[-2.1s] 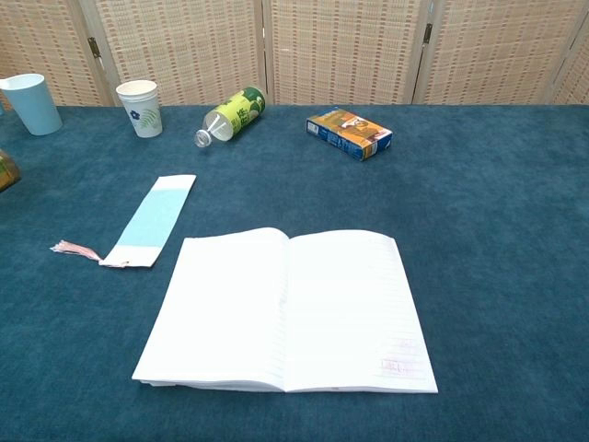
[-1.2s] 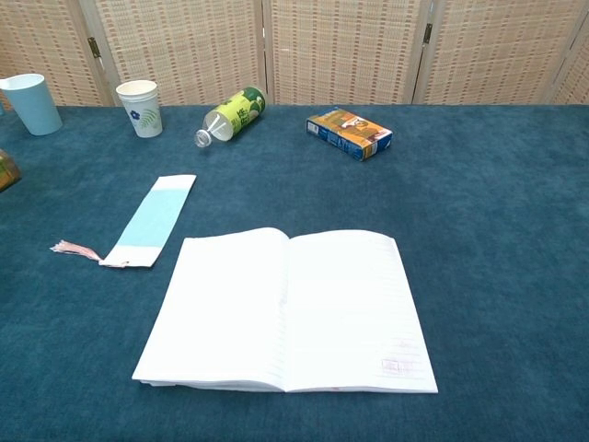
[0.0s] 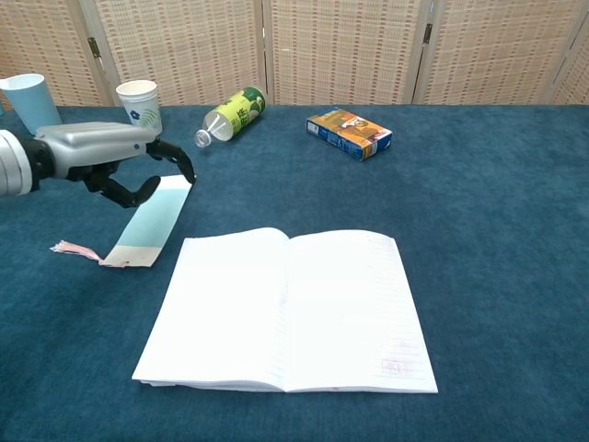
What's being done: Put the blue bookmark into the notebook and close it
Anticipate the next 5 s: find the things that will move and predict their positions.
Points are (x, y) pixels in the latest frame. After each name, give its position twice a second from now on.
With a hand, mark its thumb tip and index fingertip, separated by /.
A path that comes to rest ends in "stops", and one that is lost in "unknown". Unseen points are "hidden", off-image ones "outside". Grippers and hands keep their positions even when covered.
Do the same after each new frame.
blue bookmark with pink tassel: (151, 219) (151, 219) (149, 219) (139, 221) (120, 227) (116, 228) (116, 228) (130, 225) (154, 217) stops
left robot hand: (157, 179)/(193, 181) (172, 213)/(198, 190) (179, 220)/(202, 194) (155, 220)/(177, 194) (113, 217)/(136, 189) (81, 241)/(116, 189) (76, 264)/(119, 203) (110, 262)/(153, 203) (162, 241)/(198, 183) (152, 225)/(186, 173) (136, 229)/(170, 188)

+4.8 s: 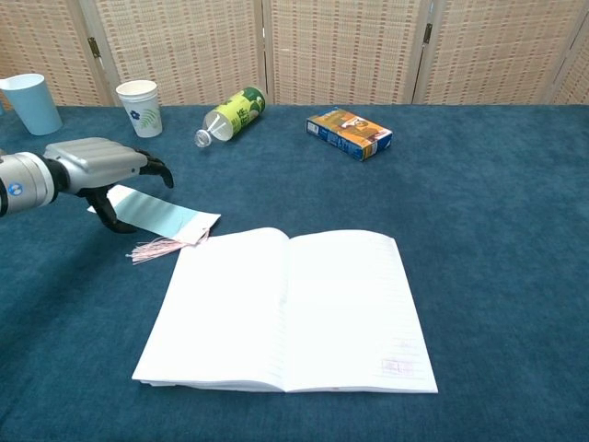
blue bookmark with pink tassel: (154, 215) (154, 215) (154, 215) (154, 215) (155, 215) (156, 186) (181, 206) (239, 302) (301, 325) (334, 324) (340, 309)
left robot hand: (135, 229)/(171, 186) (137, 227)/(168, 192) (135, 228)/(167, 195) (134, 228)/(165, 199) (135, 228)/(164, 198) (131, 202)/(162, 168) (147, 220)/(198, 177) (186, 297)/(261, 251) (250, 310)/(321, 274) (287, 304)/(352, 279) (299, 289)/(360, 271)

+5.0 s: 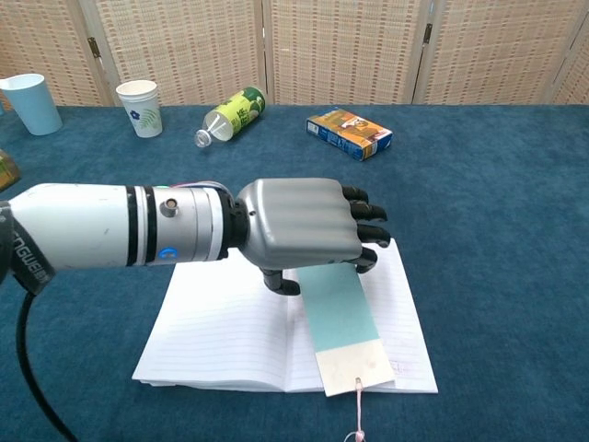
blue bookmark with pink tassel: (340, 309) (310, 305) (319, 308) stops
left robot hand: (299, 289)/(360, 271) (274, 288)/(333, 274) (280, 287)/(350, 271) (267, 266)/(338, 232) (247, 253)/(293, 236) (247, 261)/(284, 250) (253, 263)/(288, 252) (263, 263)/(296, 252) (248, 237)/(287, 221) (203, 253)/(259, 213) (163, 309)/(242, 253)

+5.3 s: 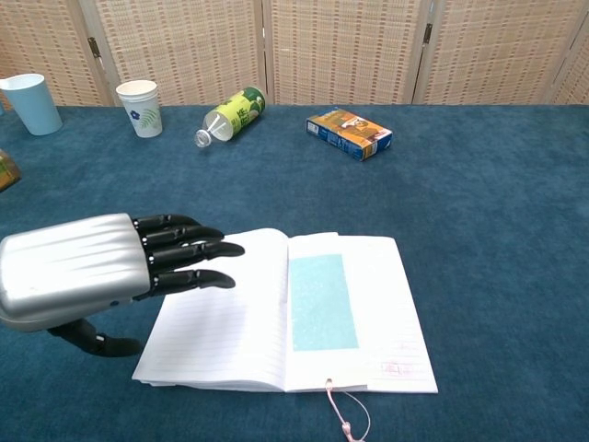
blue bookmark with pink tassel: (323, 309) (323, 309) (331, 308) (347, 303) (360, 297) (358, 295) (342, 297) (316, 300) (315, 306) stops
white and yellow notebook: (286, 312) (286, 312) (294, 312) (312, 306) (334, 294) (342, 285) (332, 286) (307, 289) (330, 298) (342, 296) (345, 298)
left robot hand: (141, 347)/(234, 284) (133, 367)/(222, 300) (149, 378)/(241, 314) (183, 375)/(265, 317) (228, 344)/(279, 304) (250, 306)/(280, 286) (238, 289)/(259, 272) (208, 280)/(230, 265) (260, 270)/(280, 259) (313, 262)/(380, 228) (229, 224)/(284, 169)

